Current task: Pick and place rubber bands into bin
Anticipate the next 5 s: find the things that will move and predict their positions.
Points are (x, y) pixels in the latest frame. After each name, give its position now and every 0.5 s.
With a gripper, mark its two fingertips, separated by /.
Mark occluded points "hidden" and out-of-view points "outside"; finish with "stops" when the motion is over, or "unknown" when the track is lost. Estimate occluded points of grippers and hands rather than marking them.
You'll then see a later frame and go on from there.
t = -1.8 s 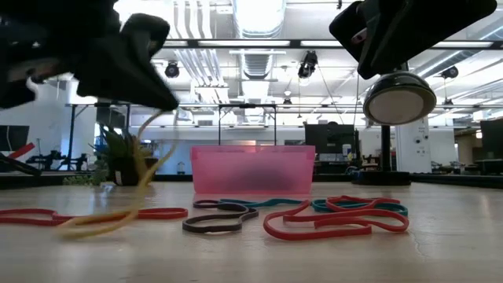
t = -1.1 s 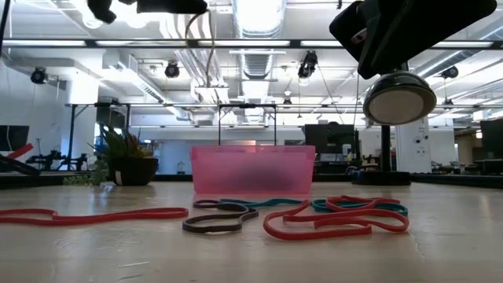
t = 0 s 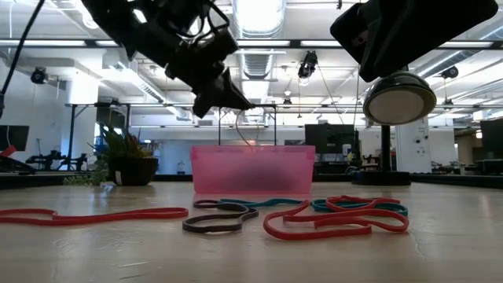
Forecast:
red rubber band: hidden hidden hidden hidden hidden hidden hidden hidden hidden (436, 153) (346, 112)
robot's left gripper: (247, 105)/(247, 105) (249, 105)/(250, 109) (230, 103)/(230, 107) (205, 86)/(203, 88) (200, 86)/(198, 89) stops
robot's right gripper: (377, 74)/(367, 78) (379, 81)/(370, 84) (424, 157)/(416, 158) outside outside outside outside outside outside (405, 69)/(405, 69) (323, 39)/(323, 38)

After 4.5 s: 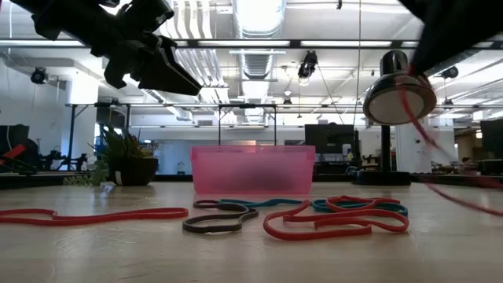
red rubber band: (442, 156) (352, 115) (287, 107) (258, 131) (258, 149) hidden hidden hidden hidden hidden hidden
robot's left gripper: (199, 88)/(197, 91) (199, 89)/(197, 91) (199, 89)/(197, 91) (198, 90)/(196, 93) (197, 91)/(195, 94) (197, 92)/(195, 95) (194, 97)/(190, 99) (176, 103)/(167, 103) (149, 136)/(131, 133) (176, 169)/(159, 173) (179, 194)/(162, 200)
robot's right gripper: (413, 77)/(413, 77) (326, 36)/(326, 36) (290, 69)/(291, 69) (262, 93)/(262, 93) (257, 143)/(257, 142) (257, 139)/(258, 135) (280, 134)/(279, 131) (316, 63)/(311, 65) (379, 1)/(370, 6) outside outside

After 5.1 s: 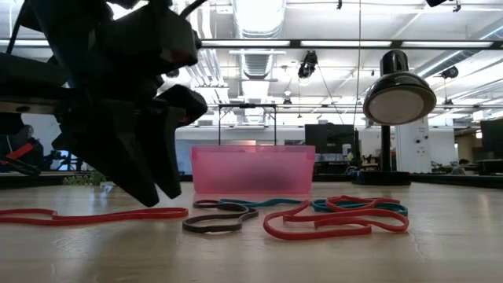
red rubber band: (88, 216) (88, 216) (87, 216) (86, 216) (99, 199) (149, 164) (196, 117) (238, 93) (251, 126) hidden hidden
robot's left gripper: (176, 196)/(160, 202) (179, 211)/(164, 218) (161, 223)/(150, 227) (152, 224)/(152, 224) (168, 170)/(168, 170) (189, 112)/(189, 112) (206, 58)/(206, 58) (234, 31)/(234, 31) (249, 86)/(249, 86) (250, 111)/(250, 111) (249, 109)/(250, 113)
robot's right gripper: outside/(432, 3) (445, 4)/(432, 9) (447, 7)/(434, 12) (447, 6)/(434, 11) (448, 9)/(435, 14) (448, 10)/(435, 15) (448, 10)/(435, 15) (448, 11)/(435, 15) (448, 12)/(435, 16) stops

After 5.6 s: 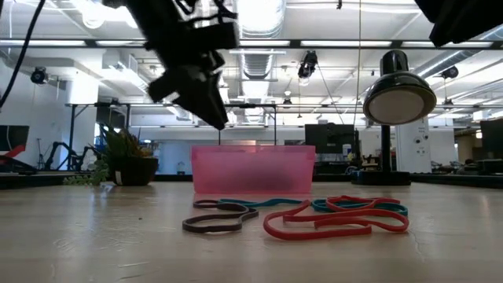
red rubber band: (360, 203) (360, 203) (360, 203) (360, 203) (359, 202) (358, 195) (359, 178) (340, 130) (296, 57) (267, 113) hidden
robot's left gripper: (225, 121)/(222, 126) (190, 121)/(183, 128) (147, 87)/(135, 92) (117, 62)/(100, 66) (117, 60)/(100, 63) (118, 59)/(100, 61) (117, 62)/(100, 65) stops
robot's right gripper: (449, 42)/(437, 44) (424, 111)/(415, 112) (405, 142)/(395, 142) (382, 190)/(375, 187) (386, 210)/(378, 206) (382, 211)/(382, 210) (374, 156)/(374, 156) (330, 83)/(330, 83) (290, 21)/(290, 21) (264, 71)/(264, 71) (260, 120)/(260, 120)

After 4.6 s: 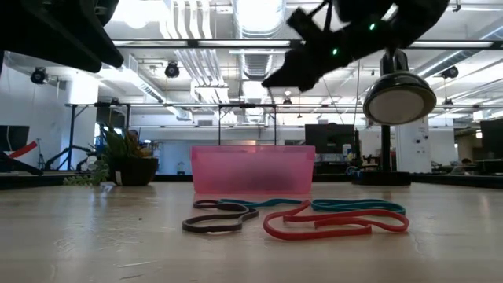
robot's left gripper: (120, 62)/(103, 66) (120, 63)/(103, 67) (120, 66)/(104, 71) (140, 62)/(125, 68) (162, 76)/(150, 83) stops
robot's right gripper: (262, 84)/(262, 84) (259, 121)/(259, 121) (260, 121)/(261, 121) (336, 118)/(331, 120) outside outside outside outside outside outside (450, 38)/(450, 38)

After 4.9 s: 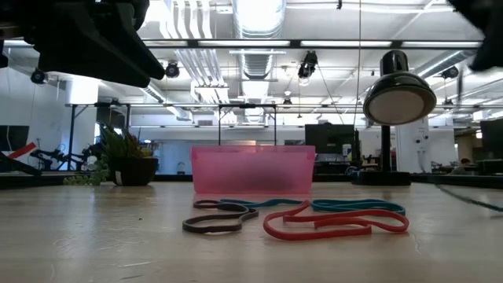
dark green rubber band: (470, 151) (391, 53) (320, 88) (263, 116) hidden hidden hidden hidden hidden hidden hidden
robot's left gripper: (162, 75)/(151, 81) (162, 75)/(151, 81) (162, 75)/(151, 81) (162, 75)/(151, 81) (163, 75)/(151, 81) (163, 75)/(152, 82) (167, 87)/(147, 93) (218, 148)/(202, 155) (215, 184)/(202, 190) (212, 188)/(199, 193) (210, 194)/(197, 198)
robot's right gripper: (477, 75)/(477, 75) outside (297, 44)/(297, 44) (262, 87)/(262, 87) (262, 107)/(262, 107) (258, 109)/(260, 110) (273, 118)/(272, 120) (327, 114)/(320, 118) (372, 94)/(363, 95) (377, 79)/(369, 81) (377, 78)/(369, 81)

